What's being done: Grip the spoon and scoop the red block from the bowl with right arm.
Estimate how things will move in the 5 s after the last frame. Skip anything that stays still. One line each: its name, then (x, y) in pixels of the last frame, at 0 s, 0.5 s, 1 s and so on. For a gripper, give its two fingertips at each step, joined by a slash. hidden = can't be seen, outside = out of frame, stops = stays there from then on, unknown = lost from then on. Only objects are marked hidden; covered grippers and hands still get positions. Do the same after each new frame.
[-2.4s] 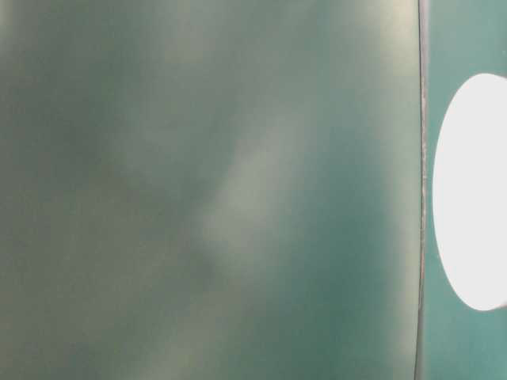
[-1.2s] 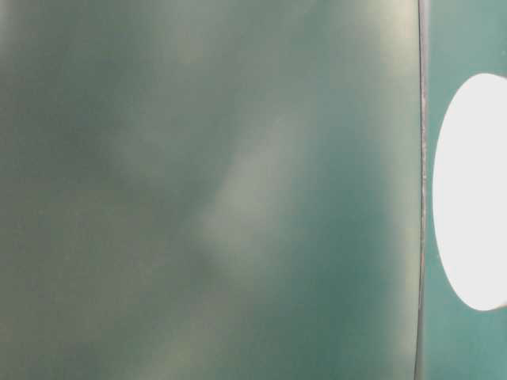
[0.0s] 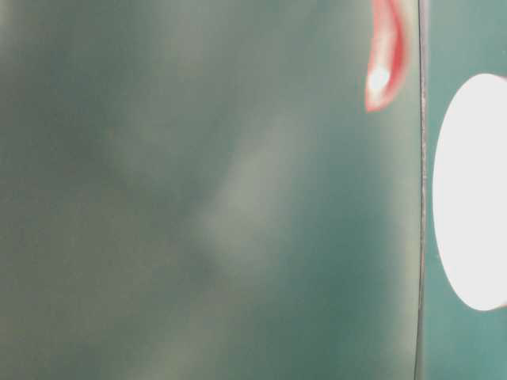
red plastic spoon: (386, 38) (317, 54) (357, 93) (399, 124) (435, 114) (456, 107) (465, 130) (469, 164) (467, 183) (463, 191) (456, 197)
black robot gripper: outside (287, 8)/(292, 6) (326, 59)/(330, 57) (365, 102)/(369, 98) (401, 98)/(404, 94) (429, 94)/(432, 91) (444, 119)/(446, 116) (449, 154)/(451, 152) (448, 172)/(449, 170) (444, 180)/(445, 177) (437, 187)/(439, 185)

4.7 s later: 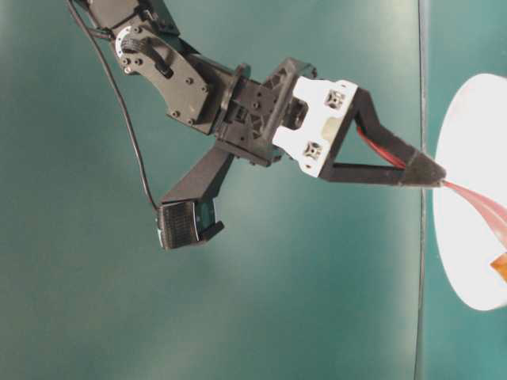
red plastic spoon: (462, 192) (453, 200) (445, 211) (437, 221) (424, 211) (408, 193) (386, 148) (371, 95) (396, 12) hidden hidden
red-orange block: (504, 267) (502, 270) (494, 275) (485, 279) hidden hidden hidden hidden hidden hidden hidden
black robot gripper: (443, 181)/(444, 178) (434, 191)/(436, 188) (420, 200)/(422, 197) (406, 208)/(409, 205) (392, 197)/(396, 193) (377, 174)/(382, 170) (356, 113)/(363, 109) (337, 60)/(347, 55) outside outside outside

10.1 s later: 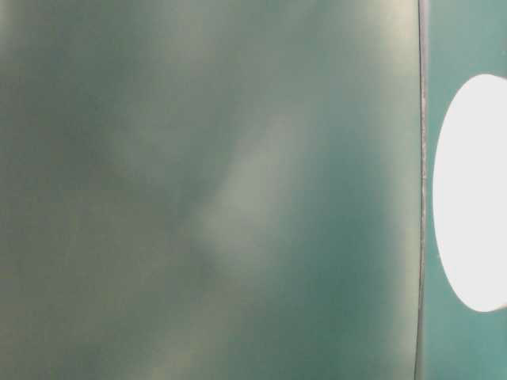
red plastic spoon: hidden hidden hidden hidden (392, 68) (453, 103) (474, 112) (475, 142) (466, 176) (451, 201) (433, 207)
red-orange block: hidden hidden hidden hidden hidden hidden hidden hidden (505, 274) (497, 279) (473, 279)
black robot gripper: outside outside outside outside (359, 31)/(355, 39) (426, 87)/(422, 95) (452, 101)/(448, 109) (455, 132)/(451, 138) (445, 166)/(441, 172) (426, 190)/(423, 195) (404, 192)/(401, 197)

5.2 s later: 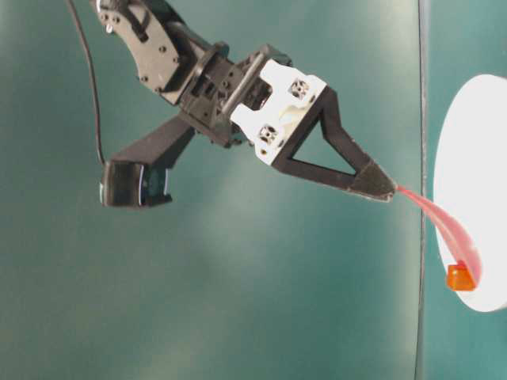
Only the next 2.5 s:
red plastic spoon: (425, 205) (372, 187) (319, 169) (274, 155) (260, 153) (246, 151)
red-orange block: (461, 277) (396, 257) (331, 238) (278, 222) (267, 222) (257, 221)
black robot gripper: (394, 189)/(392, 194) (344, 164)/(341, 169) (294, 139)/(289, 143) (251, 119)/(246, 123) (235, 119)/(230, 123) (219, 119)/(213, 123)

